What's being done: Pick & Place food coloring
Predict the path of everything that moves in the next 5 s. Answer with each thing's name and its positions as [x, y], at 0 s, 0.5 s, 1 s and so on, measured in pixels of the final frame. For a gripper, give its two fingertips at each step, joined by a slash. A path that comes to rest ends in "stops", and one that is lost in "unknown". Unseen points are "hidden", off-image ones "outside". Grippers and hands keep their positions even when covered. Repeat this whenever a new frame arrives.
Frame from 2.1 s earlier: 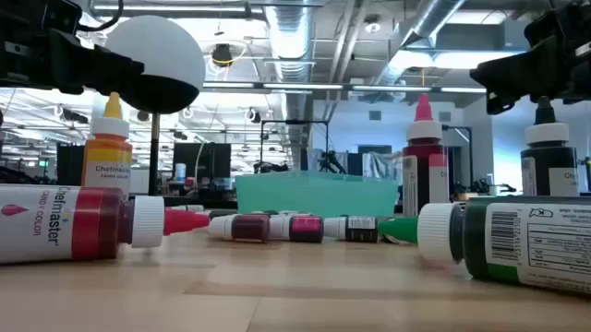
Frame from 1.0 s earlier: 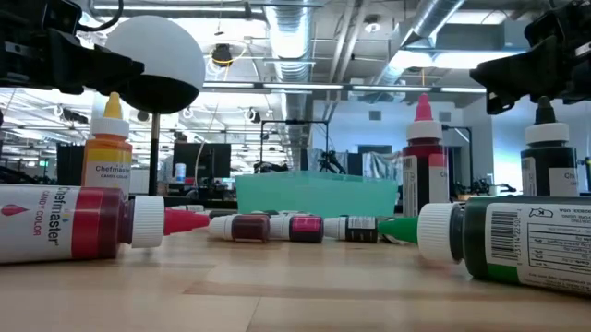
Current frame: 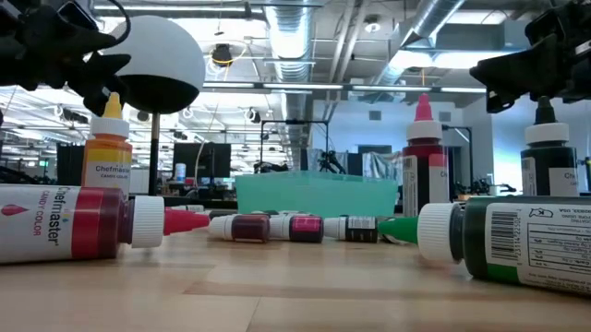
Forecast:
robot's left gripper: [127, 61]/[115, 48] [145, 64]/[137, 51] [122, 11]/outside outside [163, 11]/[153, 2] [169, 24]/[160, 16] [142, 1]/outside [128, 15]/[114, 5] [131, 18]/[118, 9] stops
robot's right gripper: [477, 69]/[471, 73] [477, 44]/[472, 52] outside/[498, 7] outside [480, 19]/[461, 35] [445, 16]/[430, 29] [452, 17]/[437, 32] [505, 16]/[483, 33] [560, 45]/[532, 64] [570, 86]/[538, 105] [554, 118]/[529, 131]

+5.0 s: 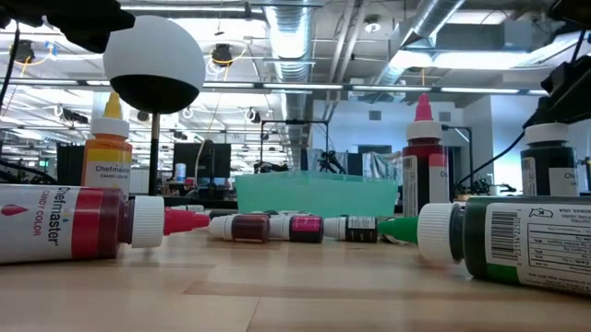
large black food coloring bottle: [549, 173] [549, 173] [543, 170] [537, 166] [483, 138] [408, 91] [354, 107] [339, 154] [328, 173] [330, 179] [332, 180]
robot's left gripper: [132, 19]/[120, 10] [133, 20]/[121, 11] [133, 20]/[121, 11] [133, 21]/[121, 12] [133, 21]/[121, 12] [133, 21]/[122, 12] [138, 23]/[128, 15] [139, 24]/[130, 16] [141, 31]/[133, 25] stops
robot's right gripper: [554, 118]/[529, 131] [549, 119]/[533, 127] [543, 120]/[537, 122] [539, 111]/[534, 114] [484, 98]/[481, 99] [408, 43]/[408, 44] [355, 79]/[356, 80] [338, 133]/[340, 134] [328, 151]/[329, 151] [329, 158]/[331, 158] [331, 159]/[332, 159]

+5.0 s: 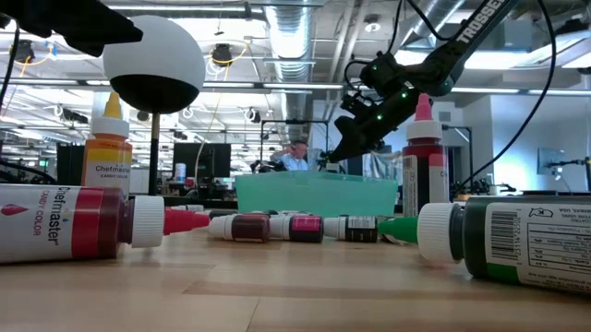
large yellow food coloring bottle: [107, 172] [107, 172] [107, 172] [107, 172] [107, 172] [109, 172] [112, 172] [115, 172] [115, 172] [117, 172] [144, 154]
robot's left gripper: [141, 34]/[133, 28] [141, 34]/[133, 28] [141, 34]/[133, 28] [141, 34]/[133, 28] [135, 37]/[125, 30] [116, 85]/[103, 78] [127, 119]/[116, 115] [130, 119]/[120, 115] [129, 116]/[124, 114] [130, 115]/[126, 114] [133, 110]/[130, 109]
robot's right gripper: [331, 159]/[332, 159] [331, 159]/[332, 159] [331, 159]/[334, 159] [340, 124]/[343, 124] [366, 80]/[365, 83] [408, 19]/[400, 25] outside outside outside stops

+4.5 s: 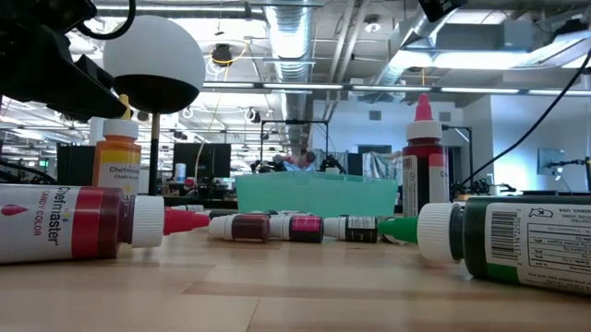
large yellow food coloring bottle: [117, 172] [144, 154] [172, 135] [227, 95] [273, 84] [305, 112] [328, 139] [318, 157] [312, 169] [313, 173] [315, 176]
robot's left gripper: [130, 115]/[126, 114] [133, 110]/[130, 109] [175, 82]/[174, 80] [228, 59]/[228, 56] [256, 31]/[256, 29] [310, 68]/[312, 67] [324, 110]/[326, 110] [315, 142]/[317, 142] [313, 142]/[315, 142] [313, 155]/[315, 155] [315, 158]/[317, 158]
robot's right gripper: outside outside outside [448, 6]/[437, 15] [444, 9]/[434, 17] [444, 9]/[434, 17] [461, 1]/[449, 10] [457, 5]/[445, 12] stops

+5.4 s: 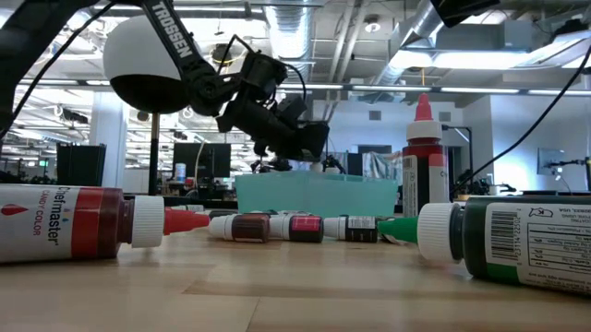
robot's left gripper: [316, 159]/[318, 159] [315, 160]/[317, 160] [323, 162]/[325, 162] [323, 163]/[325, 164] [318, 167]/[325, 168] [320, 149]/[327, 150] [320, 145]/[326, 147] [321, 108]/[325, 108] [315, 74]/[316, 72] [301, 46]/[299, 40] [254, 18]/[249, 8]
robot's right gripper: [456, 5]/[445, 12] [456, 5]/[445, 12] [460, 3]/[448, 11] [466, 0]/[454, 9] [466, 0]/[454, 9] outside/[453, 8] [464, 1]/[452, 10] [449, 40]/[439, 47] [450, 34]/[439, 42] [458, 62]/[440, 77] [458, 65]/[430, 88]

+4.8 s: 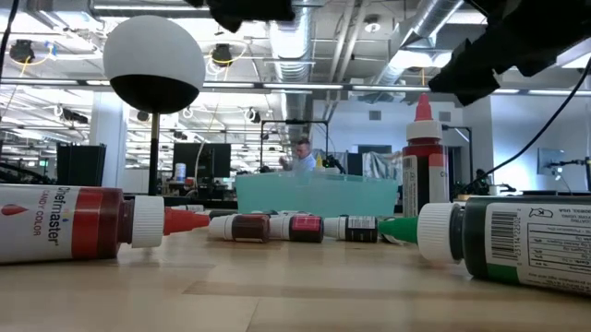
large pink food coloring bottle: [425, 172] [425, 172] [425, 172] [425, 172] [425, 172] [421, 170] [419, 170] [418, 170] [410, 149] [384, 109] [356, 102]
robot's left gripper: [293, 12]/[289, 3] [204, 4]/outside [197, 17]/[188, 6] [198, 25]/[190, 14] [198, 25]/[190, 14] [198, 27]/[190, 16] [198, 29]/[190, 19] stops
robot's right gripper: [458, 66]/[432, 88] [451, 61]/[426, 84] [439, 94]/[416, 112] [429, 96]/[410, 110] [429, 104]/[414, 115] [416, 121]/[402, 132] [414, 117]/[404, 125] [410, 116]/[406, 120] [407, 106]/[403, 109] [388, 63]/[386, 66] [353, 67]/[354, 69]

